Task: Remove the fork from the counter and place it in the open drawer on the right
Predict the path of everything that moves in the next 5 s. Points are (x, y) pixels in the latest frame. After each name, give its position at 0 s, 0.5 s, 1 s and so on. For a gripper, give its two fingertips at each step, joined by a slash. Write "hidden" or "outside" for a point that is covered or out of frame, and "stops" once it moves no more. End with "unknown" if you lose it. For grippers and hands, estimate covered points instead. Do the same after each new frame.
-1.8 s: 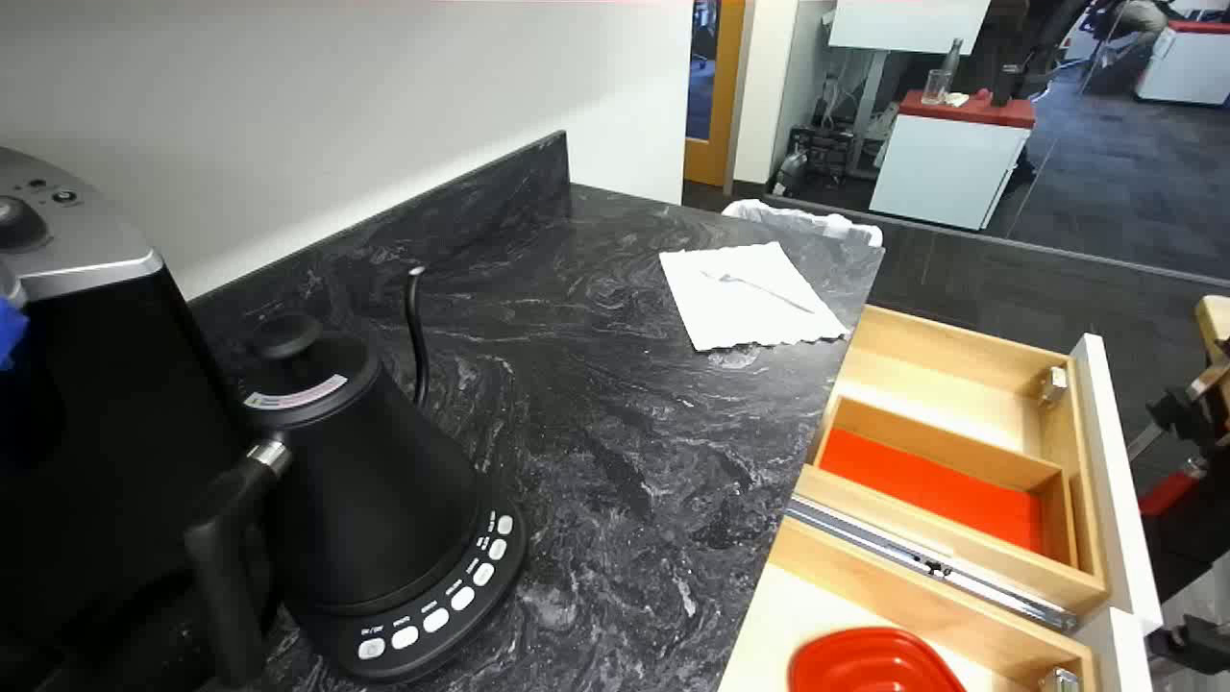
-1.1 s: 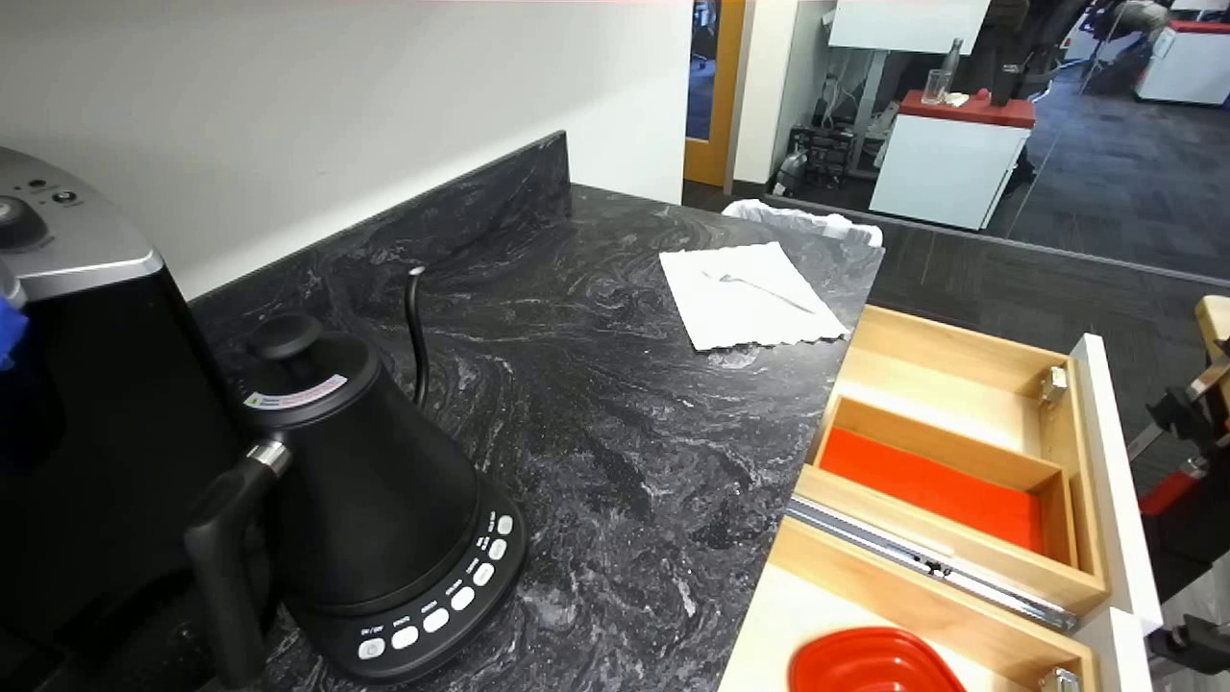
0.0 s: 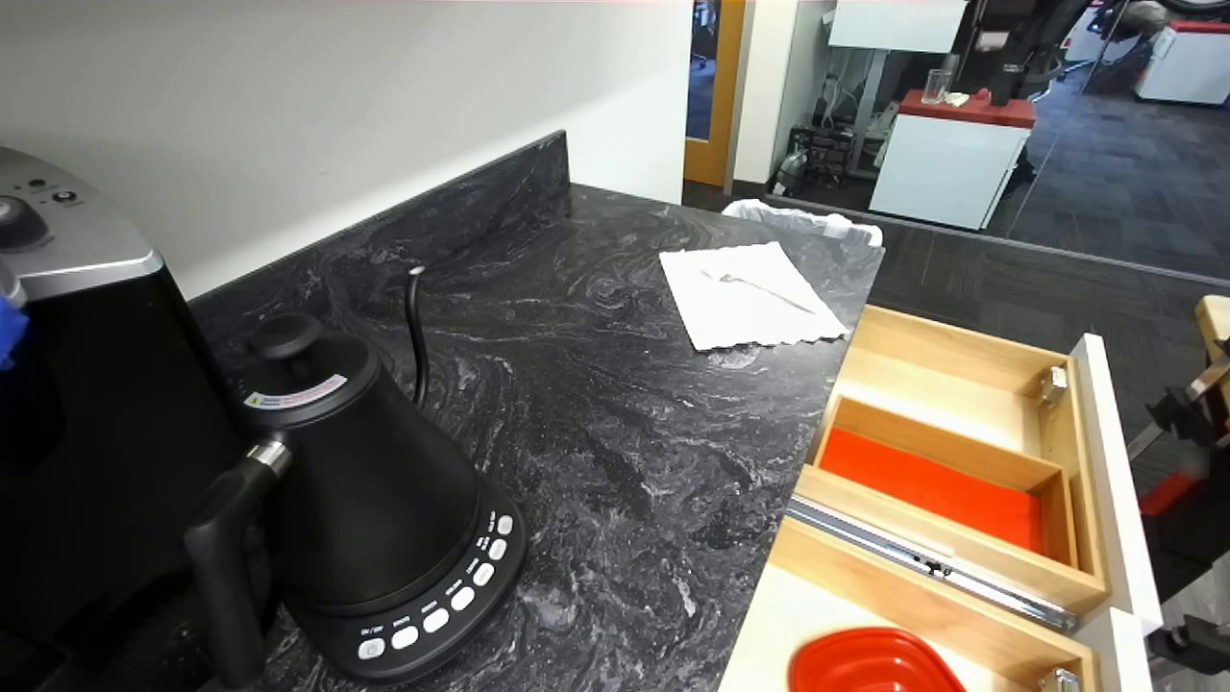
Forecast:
gripper: (961, 54)/(969, 84) (961, 61)/(969, 91) (902, 91)/(897, 132) (937, 127)/(907, 161) (1008, 70)/(967, 101) (1007, 88)/(970, 124) (1006, 89)/(970, 126) (915, 174)/(882, 207) (812, 244)/(778, 274) (767, 246)/(731, 272) (770, 244)/(735, 269)

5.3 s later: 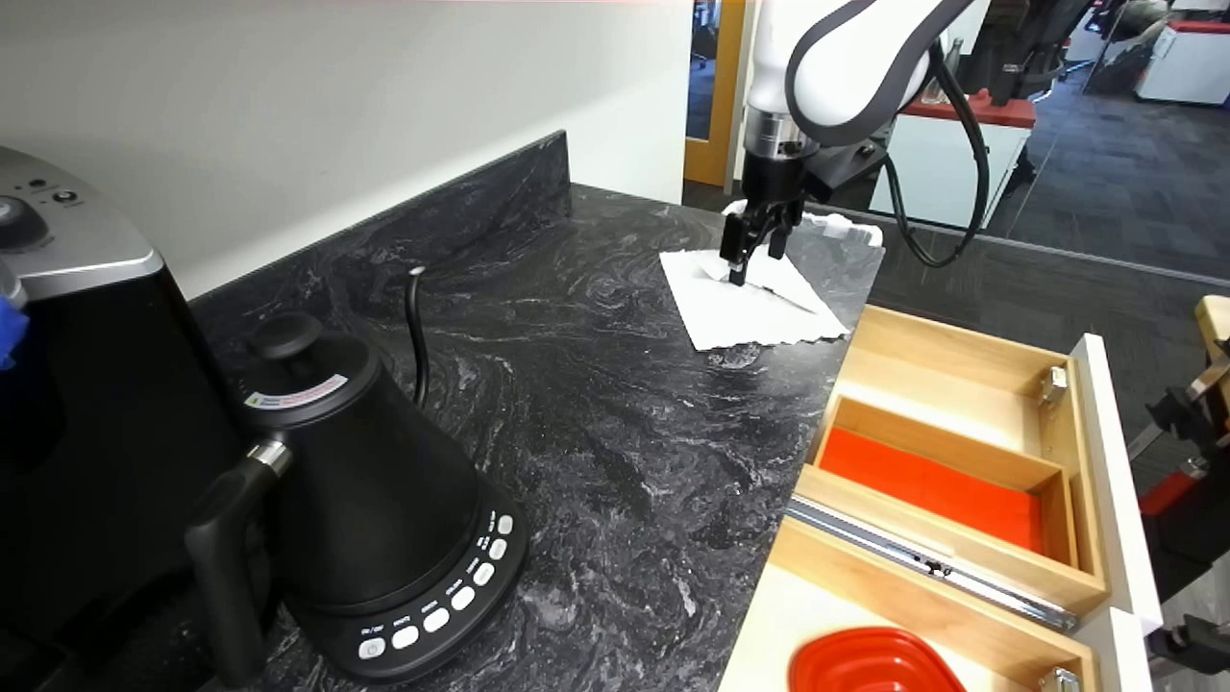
silver fork: (757, 288) (757, 288) (757, 288) (757, 288) (757, 288) (758, 280) (766, 257) (774, 253) (799, 254) (855, 248) (916, 263)
gripper: (773, 258)/(739, 283) (772, 271)/(739, 297) (770, 268)/(736, 294) (762, 274)/(738, 292) (753, 283)/(746, 289) (752, 283)/(749, 285) (761, 253)/(758, 255) (768, 254)/(765, 256) (775, 276)/(773, 278) (863, 216)/(861, 218) (906, 257)/(905, 260)

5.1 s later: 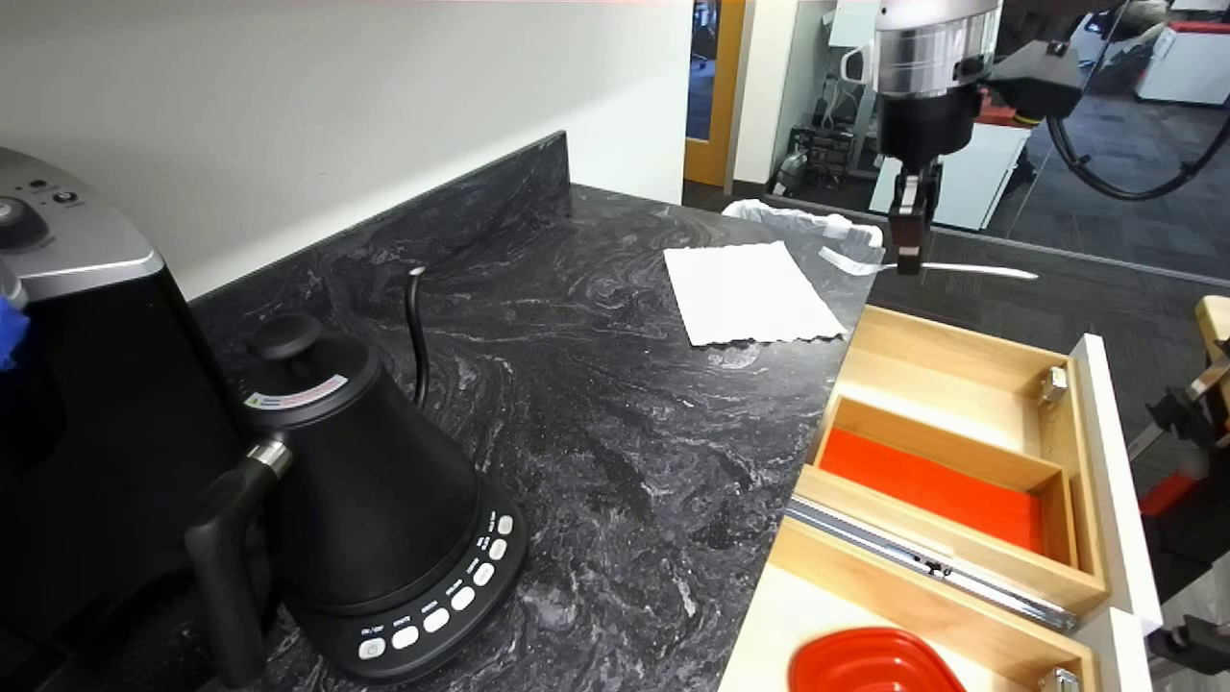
silver fork: (924, 265) (931, 313) (938, 321) (955, 310) (1013, 305) (1047, 310) (1069, 318) (1075, 326) (1078, 333) (1079, 341) (1068, 355)
gripper: (907, 268)/(906, 271) (912, 317)/(911, 321) (925, 329)/(924, 332) (933, 313)/(933, 316) (991, 308)/(992, 311) (1051, 322)/(1053, 325) (1051, 325)/(1053, 329) (1044, 326)/(1046, 329) (1044, 326)/(1046, 329) (1056, 347)/(1057, 350) (1049, 372)/(1050, 375)

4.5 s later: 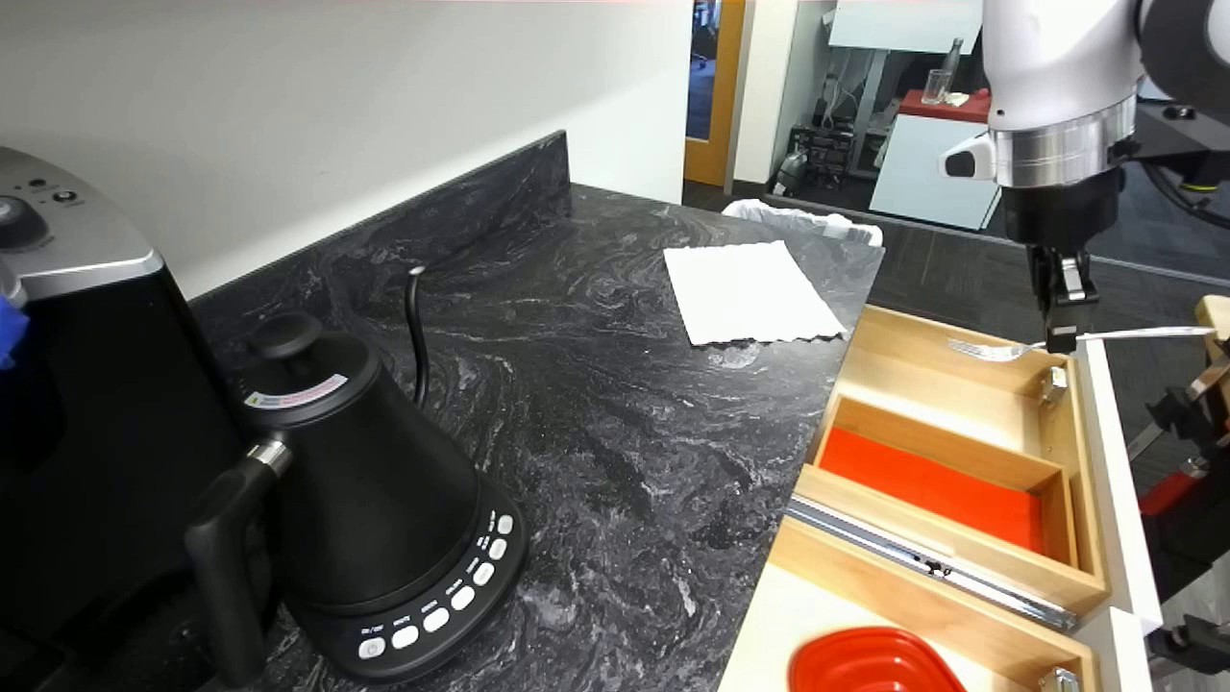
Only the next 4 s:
silver fork: (1080, 340) (1069, 354) (1057, 368) (1044, 377) (1027, 378) (1018, 388) (989, 420) (947, 470) (944, 472)
gripper: (1054, 344)/(1056, 348) (1052, 371)/(1052, 375) (1032, 376)/(1032, 380) (1016, 377)/(1016, 380) (1001, 375)/(1002, 378) (996, 391)/(996, 394) (990, 387)/(991, 396) (983, 374)/(984, 405) (986, 365)/(987, 408)

